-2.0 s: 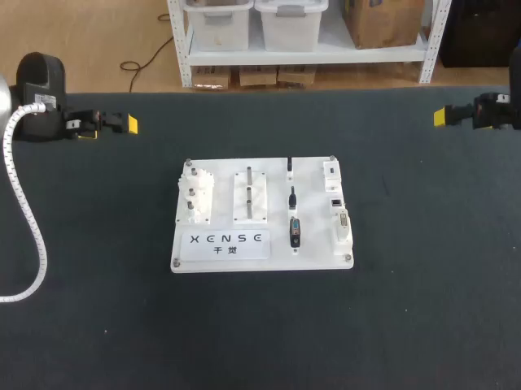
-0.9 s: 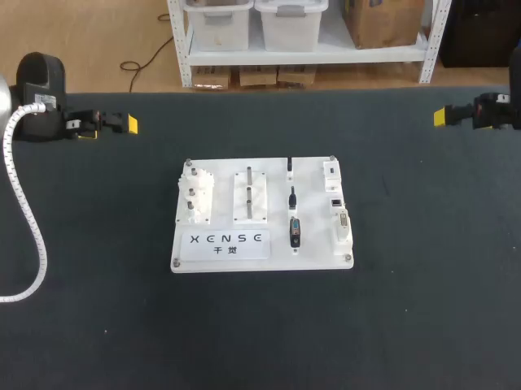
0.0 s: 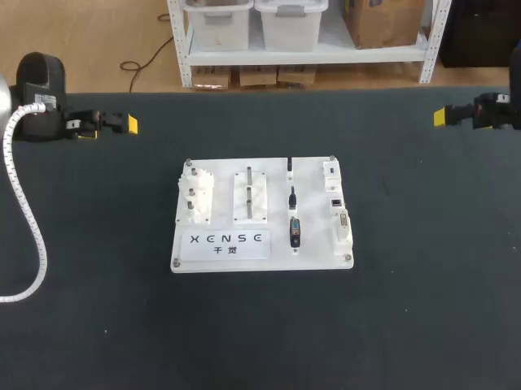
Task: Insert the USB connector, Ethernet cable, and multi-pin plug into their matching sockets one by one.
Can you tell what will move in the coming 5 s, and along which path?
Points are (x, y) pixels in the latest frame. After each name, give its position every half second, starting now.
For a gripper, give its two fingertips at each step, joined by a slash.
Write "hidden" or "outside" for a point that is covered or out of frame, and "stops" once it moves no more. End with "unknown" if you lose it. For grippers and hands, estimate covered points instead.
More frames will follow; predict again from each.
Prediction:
small black USB connector: (290, 164) (290, 164) (290, 164) (290, 164) (290, 164) (290, 164) (290, 164) (290, 164) (290, 164) (291, 164) (307, 161)
robot's right gripper: (437, 121)/(473, 124) (437, 121)/(473, 124) (410, 102)/(447, 100) (319, 120)/(364, 115) (282, 151)/(330, 143) (280, 151)/(328, 143) (276, 159)/(323, 157) (275, 162)/(315, 162) (288, 164)/(305, 164) (292, 166)/(295, 166) (291, 153)/(295, 152)

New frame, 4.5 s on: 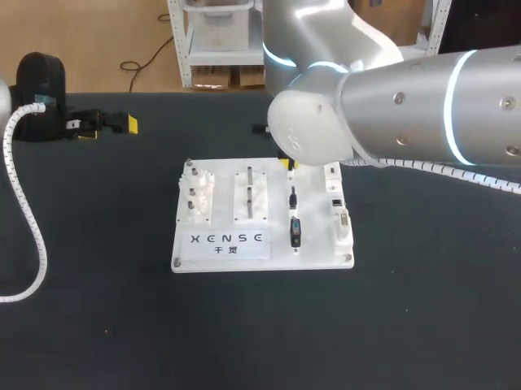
small black USB connector: (291, 164) (307, 161) (324, 157) (335, 160) (335, 163) (334, 164) (335, 165) (333, 165) (332, 165) hidden hidden
robot's right gripper: (292, 166)/(295, 166) (291, 153)/(295, 152) (324, 156)/(328, 156) (336, 162)/(340, 162) (335, 165)/(339, 165) (334, 167)/(338, 167) (338, 170)/(342, 170) (332, 166)/(341, 165) (297, 151)/(341, 147) (280, 193)/(328, 188) (288, 203)/(313, 200)

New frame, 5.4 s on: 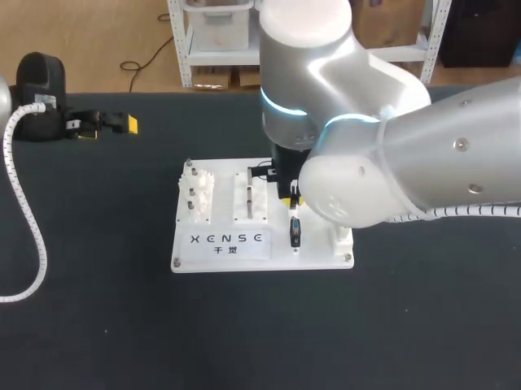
black Ethernet plug: (293, 198) (294, 180) (331, 184) (339, 189) stops
robot's right gripper: (292, 202)/(300, 202) (292, 185)/(299, 184) (328, 187)/(335, 187) (339, 194)/(345, 193) stops

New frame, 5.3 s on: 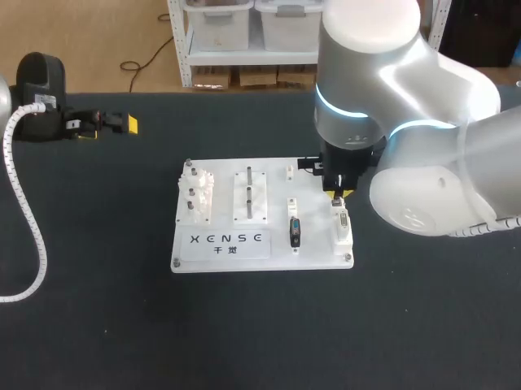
robot's right gripper: (336, 194)/(343, 194) (339, 197)/(345, 197) (340, 204)/(347, 204) (340, 197)/(347, 197) (336, 190)/(342, 190) (340, 192)/(346, 192) (339, 196)/(345, 196) (336, 195)/(342, 194) (339, 198)/(345, 198) (337, 199)/(343, 199) (321, 180)/(344, 177)

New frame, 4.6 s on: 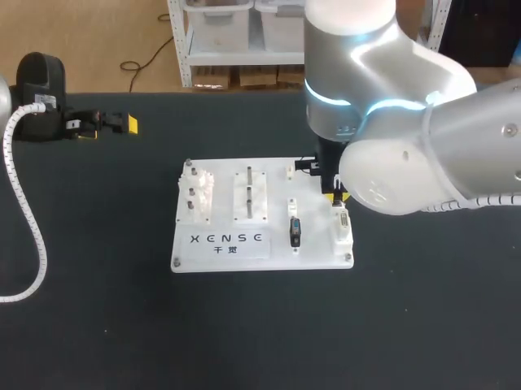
black and blue multi-pin plug: (295, 232) (295, 232) (295, 232) (295, 232) (295, 232) (295, 232) (298, 232) (298, 222) (332, 207) (346, 209) (344, 211)
robot's right gripper: (336, 199)/(343, 199) (316, 179)/(347, 175) (284, 212)/(335, 204) (274, 221)/(324, 213) (277, 221)/(327, 215) (280, 229)/(328, 227) (298, 234)/(308, 233) (296, 224)/(305, 224) (325, 204)/(335, 203) (347, 208)/(357, 208) (342, 209)/(351, 208)

